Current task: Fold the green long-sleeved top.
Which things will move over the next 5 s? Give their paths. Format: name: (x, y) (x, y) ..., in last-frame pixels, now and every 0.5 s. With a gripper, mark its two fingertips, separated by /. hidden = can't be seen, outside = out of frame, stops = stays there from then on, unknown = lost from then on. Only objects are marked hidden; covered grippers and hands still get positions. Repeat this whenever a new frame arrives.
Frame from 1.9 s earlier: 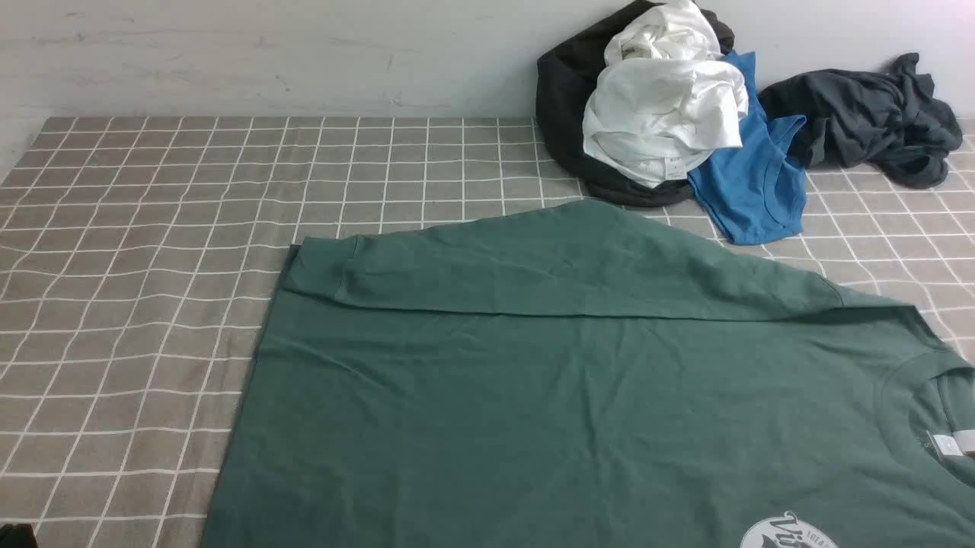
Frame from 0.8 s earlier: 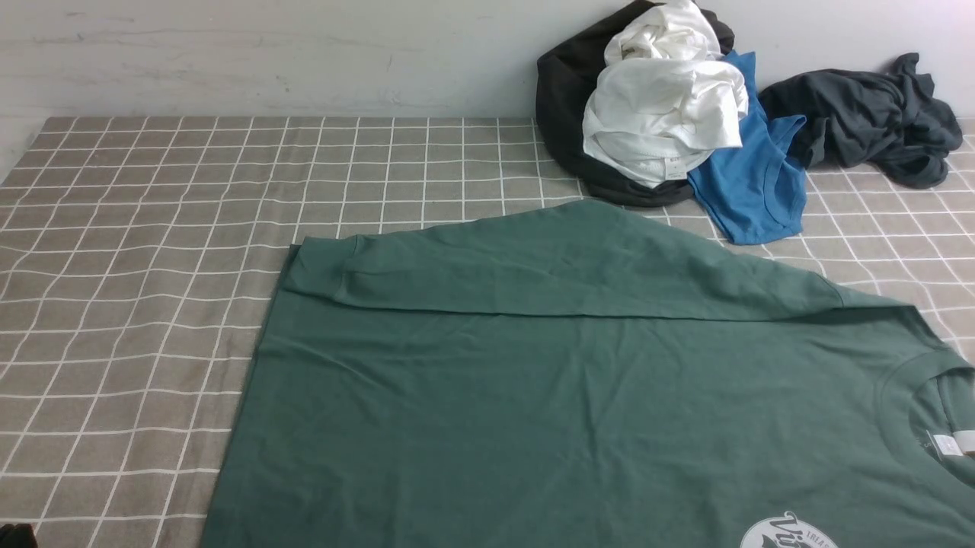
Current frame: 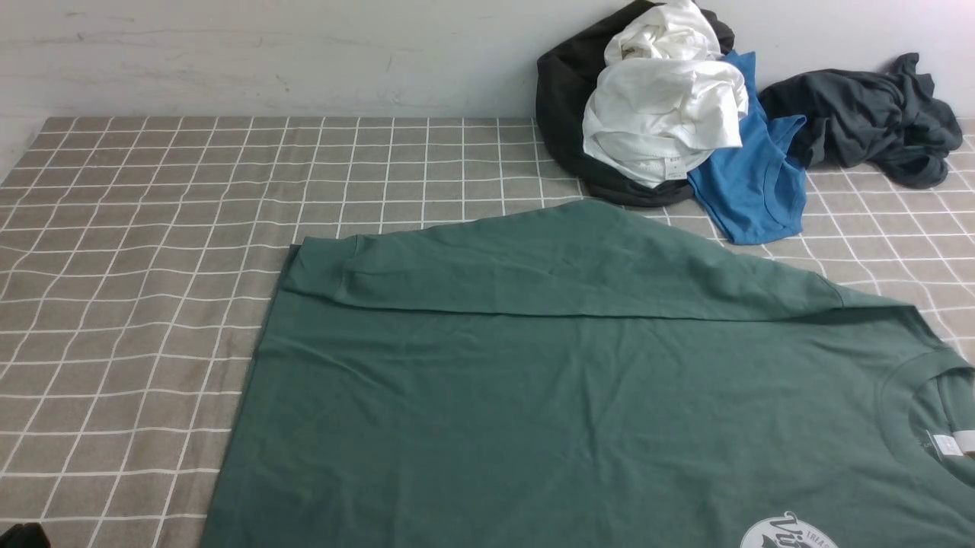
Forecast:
robot's left gripper: (33, 546)/(33, 546) (98, 524)/(98, 524) (84, 470)/(85, 470) (90, 522)/(103, 529) outside outside (299, 381)/(302, 384) (293, 322)/(323, 341) (286, 257)/(339, 270) (313, 279)/(337, 284) (322, 266)/(329, 268)
robot's right gripper: outside outside outside (933, 396)/(933, 396) (873, 491)/(873, 491) (874, 490)/(874, 490) (869, 475)/(869, 475) (876, 453)/(876, 453) (827, 333)/(827, 333) (809, 331)/(809, 331) (811, 330)/(811, 330)

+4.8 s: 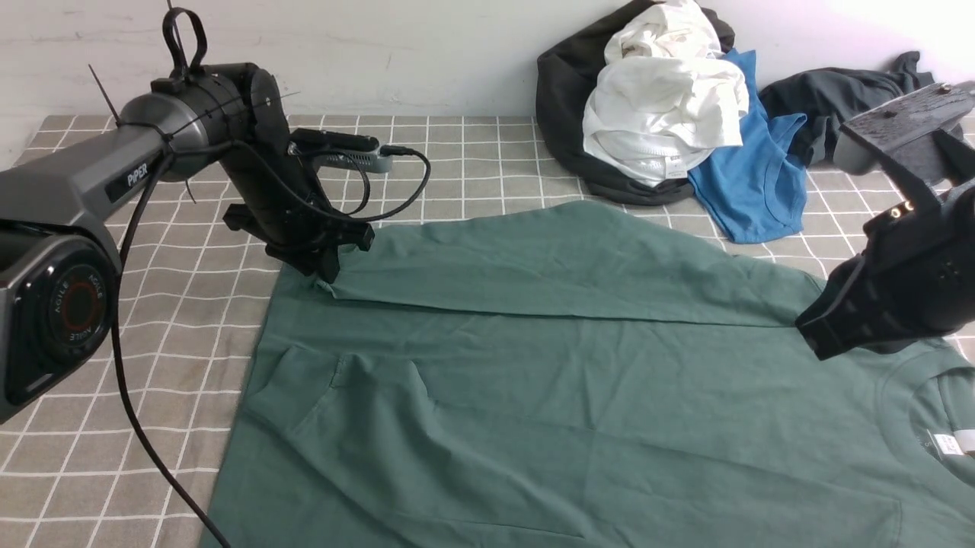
green long-sleeved top: (583, 402) (579, 409) (574, 416) stops
robot's left gripper: (323, 275)/(331, 277) (303, 260)/(311, 262) (223, 453)/(233, 455) (180, 513)/(241, 531) outside outside outside outside outside outside outside
robot's right gripper: (809, 331)/(809, 331) (832, 352)/(832, 352) (815, 415)/(815, 415) outside outside outside outside (708, 543)/(709, 538) outside outside outside

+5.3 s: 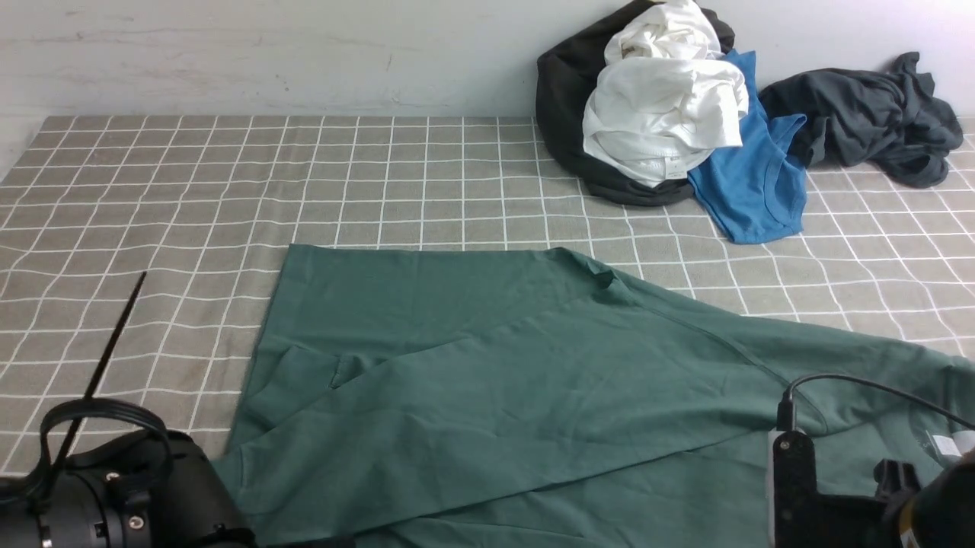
green long-sleeved top: (570, 417) (559, 402) (532, 363) (540, 346) (544, 347) (544, 346) (544, 345) (543, 344) (542, 344) (541, 344) (533, 339)
robot's left gripper: outside (185, 462)/(186, 464) (231, 233)/(233, 235) (260, 226)/(271, 238) (224, 213)/(270, 236) (269, 230)/(276, 233) (287, 242)/(287, 242) (343, 208)/(343, 208) stops
robot's right gripper: outside (859, 445)/(859, 442) (793, 303)/(793, 301) (757, 278)/(775, 262) (624, 320)/(634, 308) (624, 269)/(627, 267) (736, 157)/(740, 156) (958, 352)/(964, 352) (956, 367)/(973, 370) (919, 355)/outside (872, 373)/(911, 378)

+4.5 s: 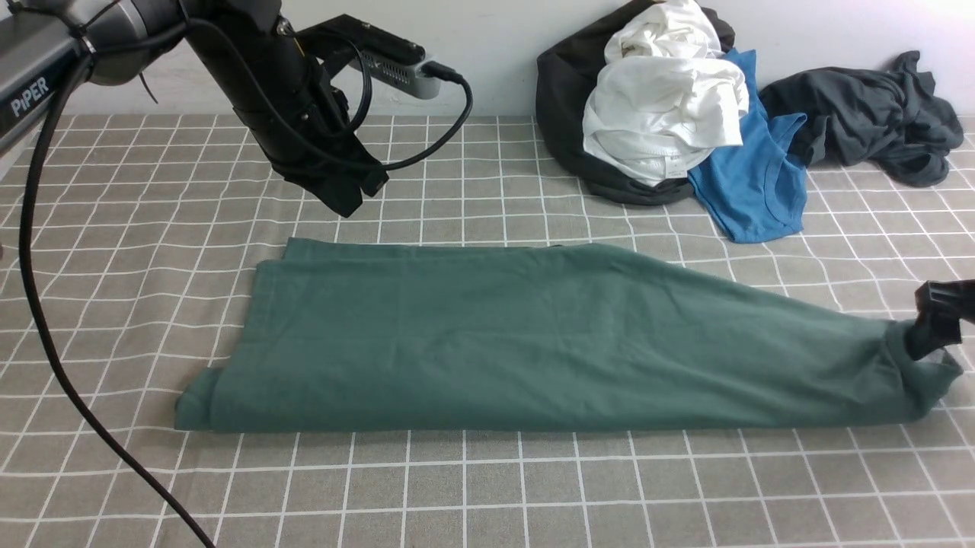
green long-sleeved top: (541, 344) (533, 339) (526, 335) (518, 330) (495, 344) (487, 349) stops
robot's left gripper: (349, 209)/(349, 209) (350, 209)/(350, 209) (305, 149)/(305, 150) outside outside outside outside outside outside stops
robot's right gripper: (919, 355)/outside (872, 373)/(911, 378) outside (547, 160)/(550, 159) (338, 322)/(357, 312) (375, 319)/(425, 292) (349, 383)/(386, 351) (488, 287)/(517, 258) (803, 290)/(803, 290) (851, 352)/(851, 352) (838, 306)/(838, 306)

